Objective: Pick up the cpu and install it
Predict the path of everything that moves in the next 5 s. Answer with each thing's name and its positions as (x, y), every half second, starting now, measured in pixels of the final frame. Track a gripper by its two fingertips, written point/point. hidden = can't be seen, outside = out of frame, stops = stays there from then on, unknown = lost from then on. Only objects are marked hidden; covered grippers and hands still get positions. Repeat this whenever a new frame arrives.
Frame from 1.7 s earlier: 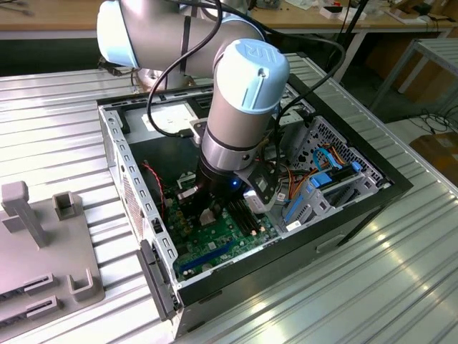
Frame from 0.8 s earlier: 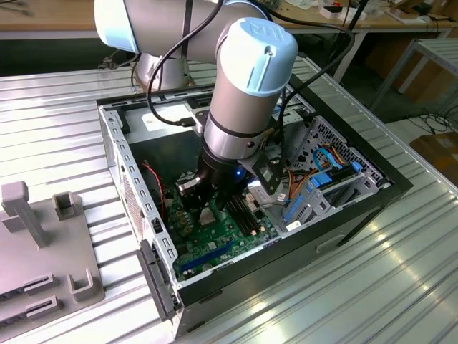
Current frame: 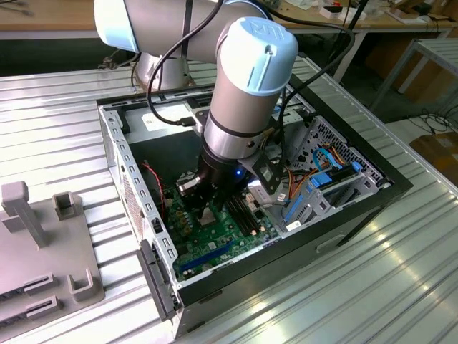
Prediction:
gripper: (218, 207)/(197, 214) (212, 210)/(203, 213) (208, 211)/(207, 211) (208, 210)/(208, 210) (208, 210)/(208, 210) (208, 210)/(208, 210) (212, 209)/(212, 209) (215, 207)/(215, 207) (217, 203)/(216, 203) (220, 201)/(219, 201) (223, 198)/(223, 199)

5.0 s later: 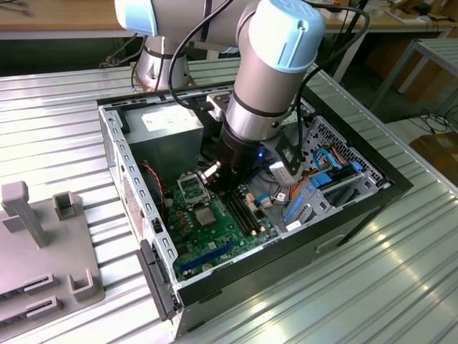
gripper: (223, 198)/(223, 199) (224, 195)/(224, 195) (224, 193)/(224, 193) (224, 193)/(224, 193) (224, 193)/(224, 193) (224, 193)/(224, 193) (224, 193)/(224, 193) (225, 193)/(225, 193) (227, 190)/(226, 190) (226, 183)/(226, 183) (224, 177)/(223, 178)

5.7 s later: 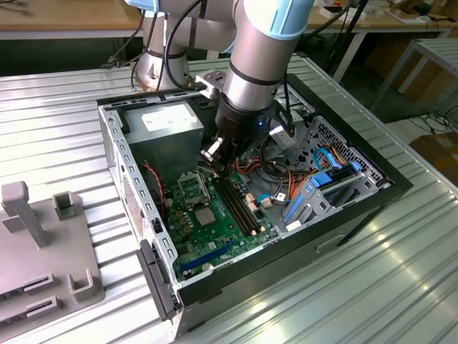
gripper: (222, 174)/(221, 175) (219, 174)/(219, 174) (219, 175)/(219, 176) (217, 173)/(216, 173) (215, 172)/(215, 173) (212, 174)/(212, 174) (211, 175)/(211, 175) stops

